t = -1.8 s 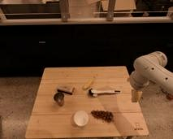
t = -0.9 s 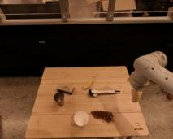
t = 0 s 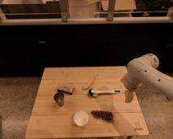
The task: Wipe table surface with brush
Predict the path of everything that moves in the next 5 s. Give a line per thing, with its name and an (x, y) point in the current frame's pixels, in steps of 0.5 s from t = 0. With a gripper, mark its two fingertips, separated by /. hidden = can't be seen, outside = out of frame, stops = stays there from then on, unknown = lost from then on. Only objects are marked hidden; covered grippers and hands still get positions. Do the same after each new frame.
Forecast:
robot's right gripper: (127, 100)/(122, 81) (123, 100)/(118, 81) (117, 99)/(112, 81) (115, 98)/(109, 80) (112, 97)/(106, 80) (111, 97)/(105, 81) (110, 97)/(104, 82) (110, 98)/(105, 83) stops

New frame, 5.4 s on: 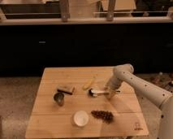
white brush with black bristles: (103, 92) (103, 92) (105, 92) (106, 93) (107, 93) (107, 92) (107, 91) (107, 91) (111, 91) (116, 87) (112, 84)
robot's right gripper: (109, 96)/(106, 85) (109, 94)/(107, 88) (111, 93)/(110, 89) (111, 92)/(111, 90) (112, 92)/(112, 91) (113, 91)/(113, 90) (113, 90)/(113, 88) (112, 89)/(111, 88) (117, 91)/(116, 89) (123, 88)/(123, 86) (118, 83)/(118, 82)

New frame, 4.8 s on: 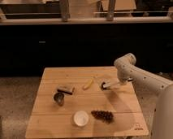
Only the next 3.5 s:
white brush with black bristles: (115, 84) (109, 86) (110, 90) (115, 90) (111, 87) (107, 89) (108, 94) (115, 93)
robot's right gripper: (122, 83)/(121, 82) (112, 84)/(111, 83) (115, 90)/(114, 89) (125, 89)/(125, 87) (122, 85)/(121, 84) (110, 88)/(110, 87) (113, 93)/(113, 92) (122, 92)/(121, 91)

